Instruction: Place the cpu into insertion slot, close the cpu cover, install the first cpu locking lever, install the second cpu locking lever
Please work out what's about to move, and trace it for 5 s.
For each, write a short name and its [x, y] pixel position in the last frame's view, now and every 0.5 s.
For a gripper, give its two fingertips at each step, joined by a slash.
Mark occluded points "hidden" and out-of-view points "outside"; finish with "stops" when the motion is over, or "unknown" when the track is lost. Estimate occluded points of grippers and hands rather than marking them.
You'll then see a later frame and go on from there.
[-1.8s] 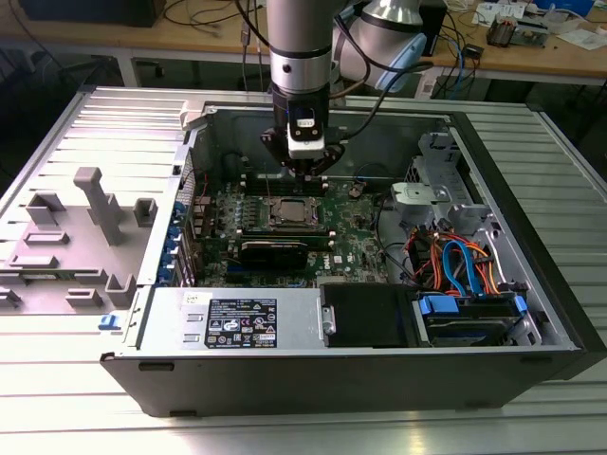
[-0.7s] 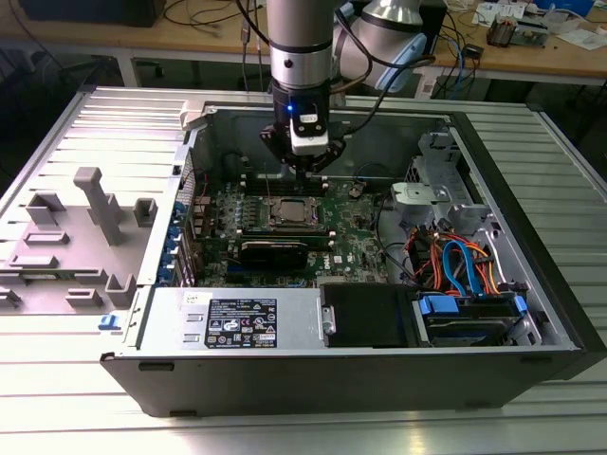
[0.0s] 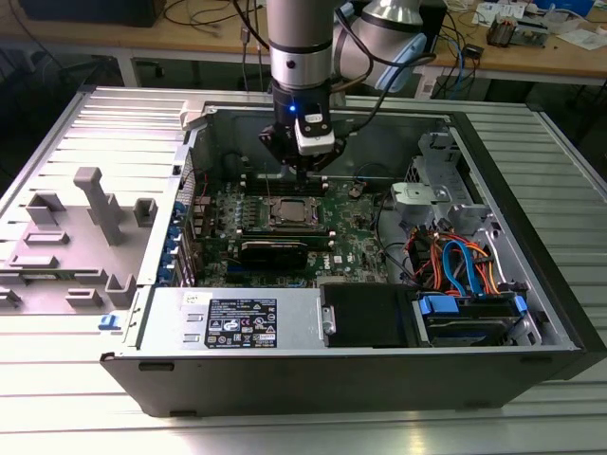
gripper: [303, 185]/[303, 185] [303, 187]/[303, 187] [300, 187]/[300, 187] [299, 186]/[298, 186] [299, 186]/[298, 186] [296, 186]/[296, 186] [296, 186]/[296, 186] [296, 186]/[296, 186] [292, 186]/[291, 186] [284, 186]/[284, 186] [277, 185]/[277, 185]

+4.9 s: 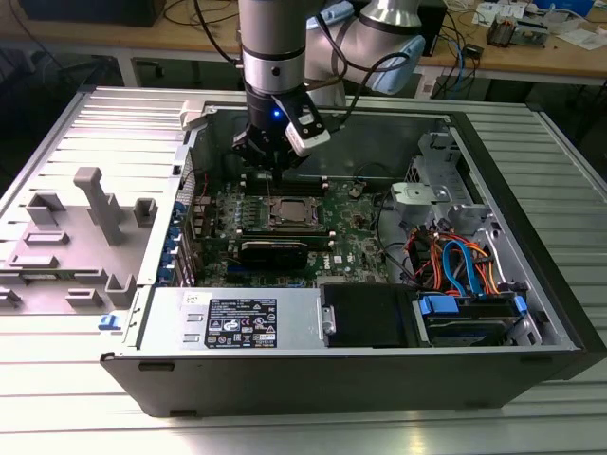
gripper: [278, 185]/[278, 185] [273, 185]/[273, 185] [271, 185]/[270, 185] [271, 185]/[270, 185] [266, 185]/[265, 185] [262, 185]/[262, 185] [262, 183]/[261, 183] [261, 182]/[261, 182] [261, 180]/[261, 180] stops

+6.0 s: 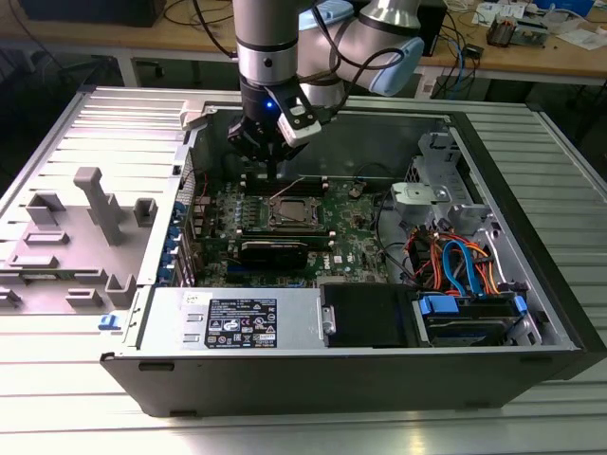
gripper: [273, 177]/[272, 177] [273, 177]/[272, 177] [273, 177]/[272, 177] [276, 179]/[275, 179] [278, 181]/[277, 181] [279, 182]/[278, 182] [280, 183]/[279, 183] [281, 184]/[281, 184] [283, 184]/[283, 184] [286, 185]/[286, 185] [289, 186]/[288, 186]

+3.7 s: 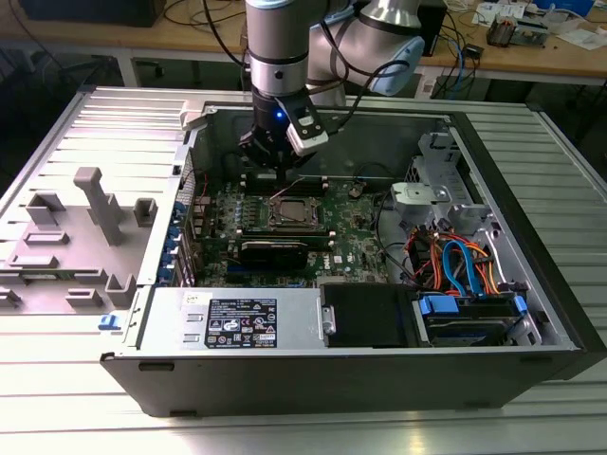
gripper: [282, 184]/[281, 184] [284, 184]/[284, 184] [287, 185]/[287, 185] [289, 186]/[289, 186] [291, 187]/[291, 187] [293, 188]/[293, 188] [295, 189]/[295, 189] [296, 189]/[296, 189] [298, 190]/[298, 190] stops

